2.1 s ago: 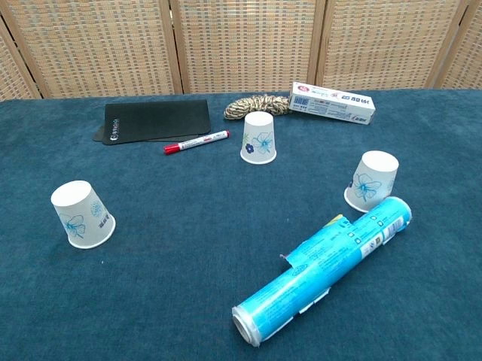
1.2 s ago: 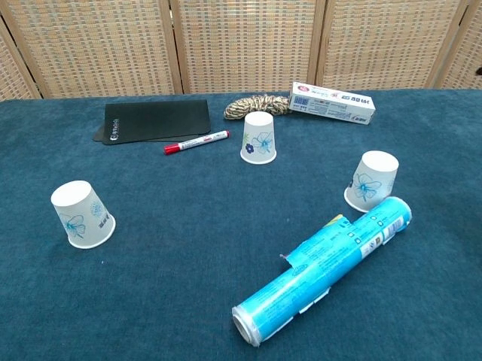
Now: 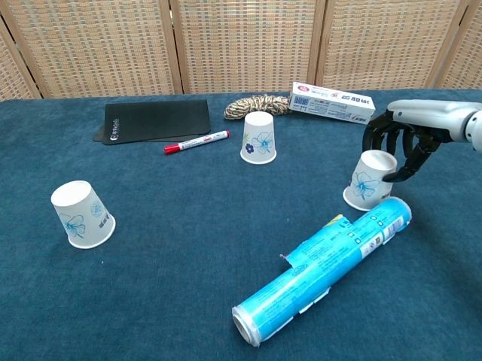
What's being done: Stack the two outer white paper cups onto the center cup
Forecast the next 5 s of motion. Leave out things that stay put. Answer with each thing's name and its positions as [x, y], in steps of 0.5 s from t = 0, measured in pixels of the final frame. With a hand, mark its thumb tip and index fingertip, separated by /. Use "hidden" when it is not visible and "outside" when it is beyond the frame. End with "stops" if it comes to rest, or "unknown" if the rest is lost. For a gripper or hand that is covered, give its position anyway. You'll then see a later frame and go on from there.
white paper cup with blue flower: [371, 180] [349, 143] [303, 90] [276, 86] [269, 110] [265, 115] [265, 115] [265, 115] [261, 122] [258, 132] [258, 132]
right robot hand: [383, 179]/[365, 153] [362, 140]/[344, 113] [312, 86]/[299, 60] [283, 79]/[270, 49] [276, 100]/[258, 63] [288, 104]/[262, 49] [332, 102]/[302, 61] [322, 116]/[303, 97] [302, 111]/[284, 91] [312, 99]/[290, 65] [368, 100]/[333, 29]

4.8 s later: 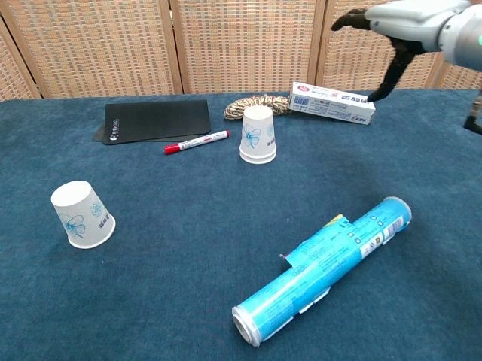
white paper cup with blue flower: [83, 214] [83, 214] [83, 214] [83, 214] [83, 214] [82, 211] [83, 183] [160, 84] [233, 68] [250, 83] [260, 107]
left robot hand: outside outside [58, 220]/[120, 146] [70, 225]/[123, 171] [69, 225]/[116, 179] [72, 217]/[96, 188] [75, 188]/[92, 162] [154, 80]/[163, 56] [236, 63]/[240, 42] [255, 79]/[258, 58] [268, 91]/[275, 57]

